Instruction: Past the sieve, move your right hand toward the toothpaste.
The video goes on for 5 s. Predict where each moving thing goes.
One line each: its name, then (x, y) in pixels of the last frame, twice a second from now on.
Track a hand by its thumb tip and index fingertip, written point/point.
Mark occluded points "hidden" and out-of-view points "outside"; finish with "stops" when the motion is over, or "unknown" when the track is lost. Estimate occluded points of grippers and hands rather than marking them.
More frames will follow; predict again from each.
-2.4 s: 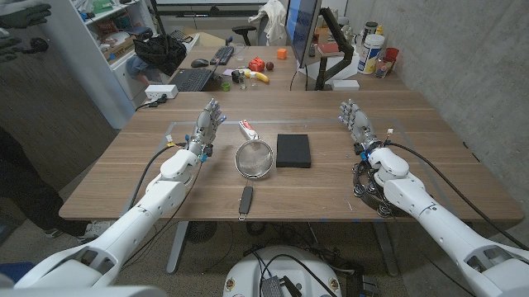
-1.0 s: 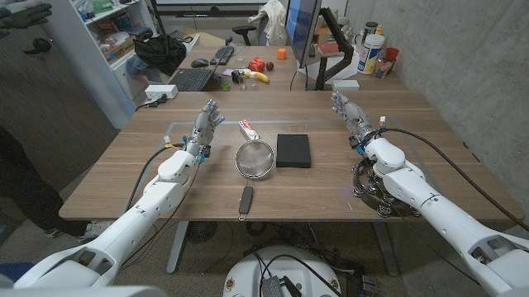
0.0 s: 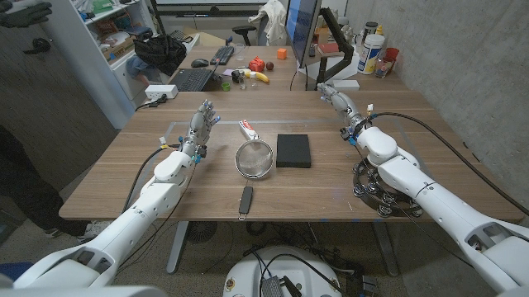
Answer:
right robot hand: (322, 97)/(319, 84) (317, 93)/(314, 80) (313, 89)/(310, 75) (309, 87)/(303, 72) (306, 84)/(299, 70) (302, 81)/(295, 69) (298, 78)/(290, 68) (293, 77)/(285, 66) (288, 75)/(281, 66) (284, 74)/(278, 66) (280, 74)/(275, 68)

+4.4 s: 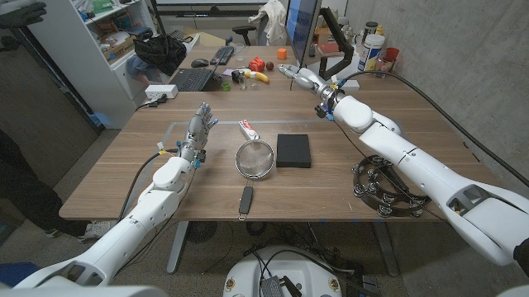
right robot hand: (285, 74)/(279, 66) (281, 74)/(276, 68) (274, 75)/(270, 69) (267, 78)/(264, 73) (260, 81)/(260, 75) (254, 85)/(255, 77) (252, 89)/(252, 80) (249, 92)/(249, 83) (245, 96)/(245, 86) (243, 100)/(243, 89) (242, 103)/(241, 93)

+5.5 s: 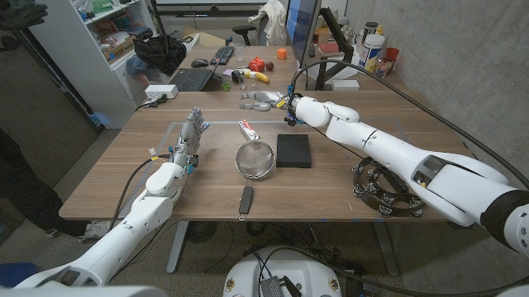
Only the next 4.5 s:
right robot hand: (240, 106)/(240, 97) (238, 109)/(239, 99) (236, 111)/(237, 101) (235, 114)/(236, 104) (234, 116)/(234, 106) (233, 118)/(233, 108) (233, 120)/(232, 109) (233, 122)/(232, 112) stops

